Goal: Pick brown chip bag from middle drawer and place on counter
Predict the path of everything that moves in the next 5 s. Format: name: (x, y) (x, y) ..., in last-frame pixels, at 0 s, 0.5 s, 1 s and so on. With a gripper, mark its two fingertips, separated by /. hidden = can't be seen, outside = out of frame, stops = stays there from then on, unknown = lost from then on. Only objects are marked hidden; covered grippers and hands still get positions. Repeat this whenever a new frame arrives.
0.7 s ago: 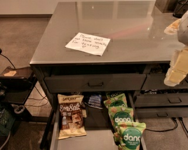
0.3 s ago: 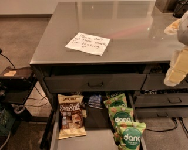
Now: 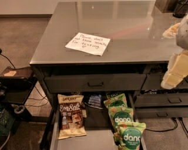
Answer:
robot gripper: (164, 86)/(164, 35) (142, 100)/(147, 53) (125, 109)/(133, 66) (109, 115)/(121, 76) (94, 122)/(108, 87) (92, 126)/(105, 92) (87, 128)/(100, 96) (81, 126)/(94, 97) (78, 124)/(89, 96) (75, 121)/(87, 96) (74, 121)/(84, 97)

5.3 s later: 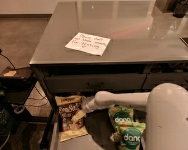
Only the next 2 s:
brown chip bag: (71, 117) (70, 120) (70, 120) (75, 118) (82, 118)
robot gripper: (73, 121)/(83, 97) (70, 116)/(77, 102) (69, 113)/(75, 104) (75, 112)/(80, 104) (82, 113)/(86, 105)

